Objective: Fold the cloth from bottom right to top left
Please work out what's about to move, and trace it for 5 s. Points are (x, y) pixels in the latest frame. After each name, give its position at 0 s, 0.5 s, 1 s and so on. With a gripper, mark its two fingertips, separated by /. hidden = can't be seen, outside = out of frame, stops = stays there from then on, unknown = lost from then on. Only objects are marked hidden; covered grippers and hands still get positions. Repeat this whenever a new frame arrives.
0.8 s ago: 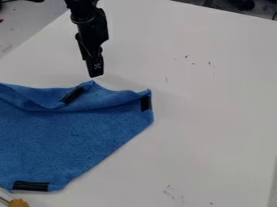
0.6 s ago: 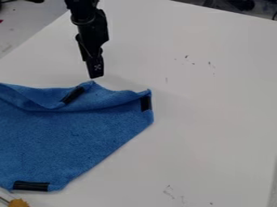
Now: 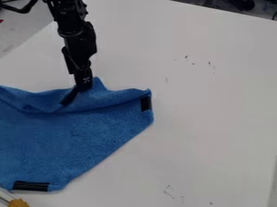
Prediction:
blue cloth with black tape: (58, 130) (58, 131) (58, 132) (58, 132) (58, 132) (58, 131) (60, 126) (58, 110) (61, 89) (63, 79) (66, 78)
black robot gripper: (86, 90)/(82, 86) (81, 124)/(75, 121) (66, 160)/(58, 157) (53, 183)/(45, 180) (56, 197)/(47, 190) (48, 189)/(42, 186) (47, 170)/(42, 167) (43, 109)/(39, 107) (41, 68)/(37, 67) (48, 57)/(45, 55) (59, 60)/(56, 57)

